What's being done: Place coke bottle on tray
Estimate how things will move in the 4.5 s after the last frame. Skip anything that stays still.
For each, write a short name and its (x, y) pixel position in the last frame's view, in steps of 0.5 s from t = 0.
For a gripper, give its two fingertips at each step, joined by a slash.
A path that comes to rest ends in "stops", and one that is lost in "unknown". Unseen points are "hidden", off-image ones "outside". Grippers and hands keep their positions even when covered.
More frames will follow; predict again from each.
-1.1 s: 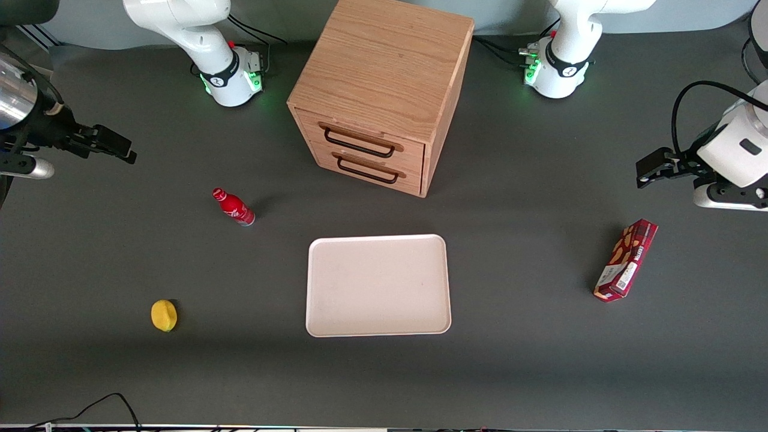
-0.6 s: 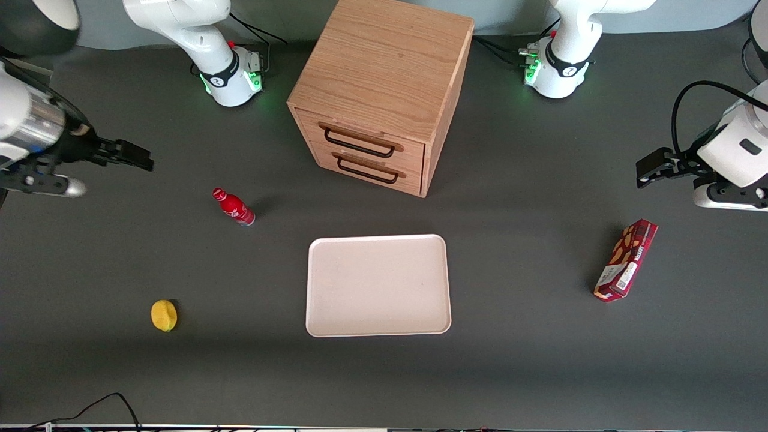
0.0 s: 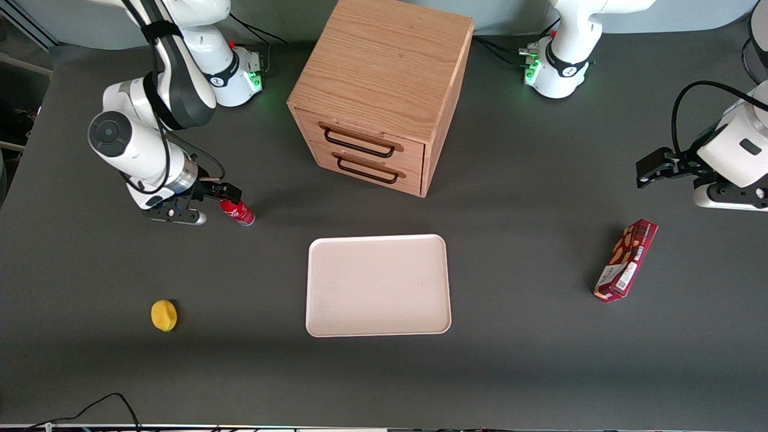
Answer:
red coke bottle: (235, 208) (237, 207) (238, 207) (226, 211) (232, 233) (295, 293) (313, 311) stops
gripper: (204, 198)/(237, 202) (217, 201)/(241, 203) (223, 202)/(234, 203) (190, 191)/(203, 192) (204, 226)/(218, 227) (286, 296)/(297, 302) (297, 308)/(308, 313) (281, 296)/(310, 312) (169, 210)/(214, 220) (94, 146)/(135, 153)

